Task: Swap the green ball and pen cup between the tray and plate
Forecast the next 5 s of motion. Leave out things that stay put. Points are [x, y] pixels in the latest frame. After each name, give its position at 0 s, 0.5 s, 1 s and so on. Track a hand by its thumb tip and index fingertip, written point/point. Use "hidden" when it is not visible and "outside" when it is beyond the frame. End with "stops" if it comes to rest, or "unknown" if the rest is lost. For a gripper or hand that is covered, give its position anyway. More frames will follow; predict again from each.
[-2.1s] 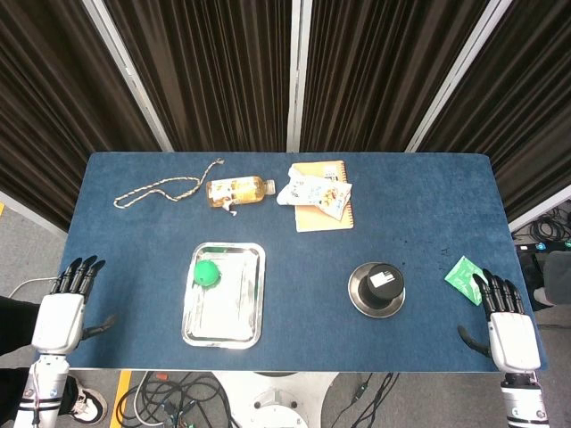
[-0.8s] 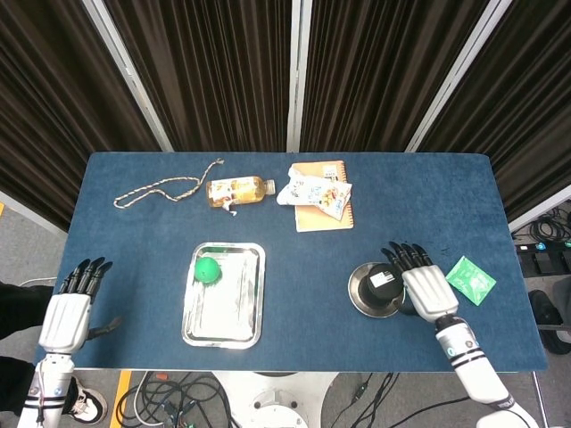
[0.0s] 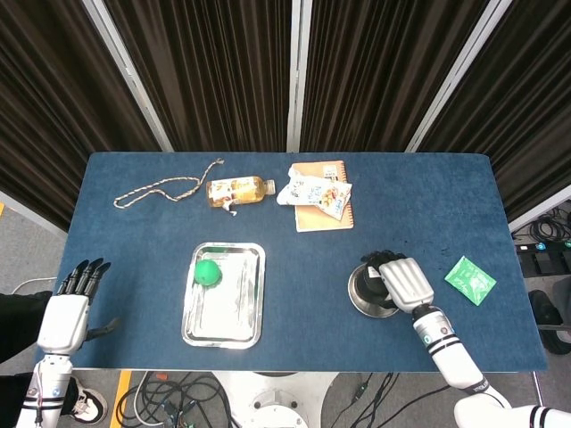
green ball: [206, 272] [206, 272] [206, 272] [206, 272] [206, 272] [206, 272] [206, 272] [206, 275] [205, 278] [207, 280] [240, 293]
black pen cup: [377, 283] [351, 268] [309, 254] [291, 251] stops
left robot hand: [118, 321]/[110, 263] [118, 320]/[110, 263] [115, 321]/[107, 263] [114, 321]/[104, 264] [128, 317]/[122, 260] [163, 310]/[168, 251] [196, 298]/[207, 253] [207, 294]/[221, 259] [208, 296]/[221, 264] [212, 296]/[221, 268] [244, 310]/[255, 283]
right robot hand: [377, 303]/[362, 259] [353, 287]/[337, 247] [310, 270]/[293, 233] [292, 269]/[272, 229] [320, 273]/[302, 220] [385, 274]/[382, 210] [416, 277]/[420, 210] [424, 277]/[432, 210] [427, 276]/[436, 210] [430, 275]/[441, 209] [441, 271]/[458, 204]

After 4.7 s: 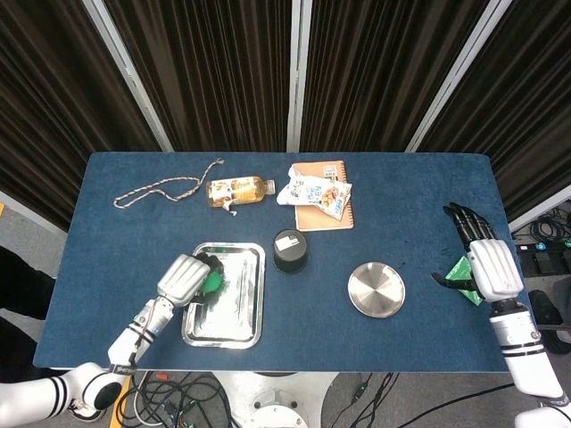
green ball: [209, 281] [261, 301] [285, 306] [304, 309] hidden hidden hidden [302, 303] stops
left robot hand: [214, 297]/[222, 269] [263, 318]/[277, 292] [285, 323]/[303, 300] [303, 326]/[324, 307] [303, 323]/[329, 302] [303, 323]/[332, 301] [278, 299]/[295, 272] [263, 278]/[281, 238] [278, 276]/[313, 224] [280, 273]/[308, 235] [277, 265]/[301, 231]
right robot hand: [432, 275]/[443, 209] [447, 268]/[468, 201] [454, 268]/[478, 201] [461, 268]/[487, 201] [461, 269]/[487, 202] [463, 269]/[490, 202] [471, 267]/[503, 201] [474, 266]/[509, 200] [471, 267]/[503, 202] stops

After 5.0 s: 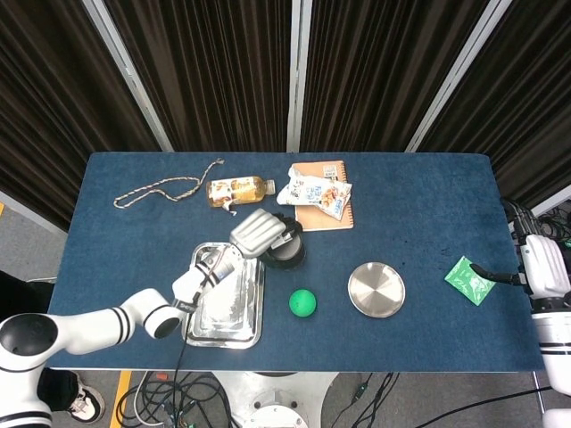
green ball: [302, 303] [302, 303] [302, 303] [302, 303] [302, 303] [302, 303] [302, 303] [302, 303] [342, 283] [370, 286] [380, 289]
black pen cup: [285, 245] [238, 267] [227, 275] stops
left robot hand: [277, 265]/[301, 231] [232, 286]/[251, 250] [221, 296]/[237, 257] [190, 292]/[201, 241] [135, 300]/[131, 241] [122, 315]/[112, 258] stops
right robot hand: [470, 266]/[501, 201] [462, 268]/[490, 203] [455, 269]/[479, 205] [433, 275]/[445, 210] [375, 299]/[358, 240] [325, 318]/[295, 267] [306, 322]/[279, 284] [306, 319]/[288, 289] [344, 300]/[330, 267] [368, 304]/[360, 272] [383, 313]/[374, 254]

